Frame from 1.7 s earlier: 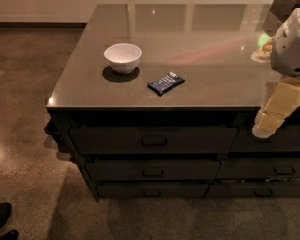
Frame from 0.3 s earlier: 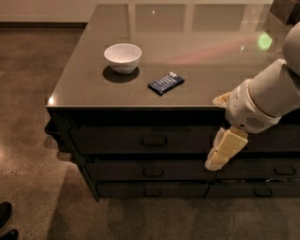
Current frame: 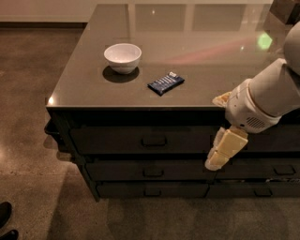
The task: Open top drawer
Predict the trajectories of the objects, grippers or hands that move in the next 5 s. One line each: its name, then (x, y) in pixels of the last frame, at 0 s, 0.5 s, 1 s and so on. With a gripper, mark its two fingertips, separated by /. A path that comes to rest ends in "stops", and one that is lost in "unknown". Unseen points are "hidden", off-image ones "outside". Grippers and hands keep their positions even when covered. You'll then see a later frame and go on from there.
robot gripper: (214, 101)/(210, 167) (209, 105)/(202, 169) (200, 108)/(189, 170) (195, 110)/(183, 169) (182, 118)/(172, 174) (171, 125)/(162, 178) (170, 126)/(161, 177) (169, 124)/(160, 177) (168, 123)/(159, 177) stops

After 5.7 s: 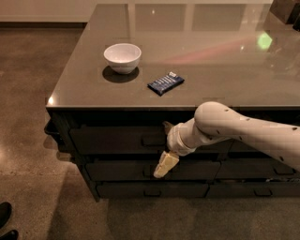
dark gray drawer: (154, 138) (154, 139) (154, 141) (154, 141) (154, 141) (154, 141) (154, 142) (154, 149) (155, 153) (154, 155) (154, 157)
robot gripper: (165, 122)/(157, 176) (164, 124)/(157, 178) (164, 126)/(158, 179) (162, 125)/(157, 173) (160, 122)/(155, 169) (159, 121)/(155, 169) (159, 126)/(158, 175) (162, 136)/(163, 183) (166, 143)/(169, 192) (166, 149)/(170, 204) (166, 156)/(171, 214)

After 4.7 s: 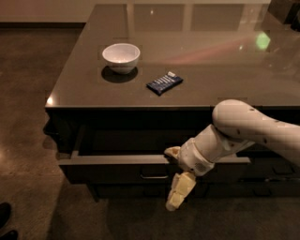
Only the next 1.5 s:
robot gripper: (165, 151)/(170, 208) (167, 158)/(172, 217) (167, 156)/(170, 214) (160, 154)/(164, 210)

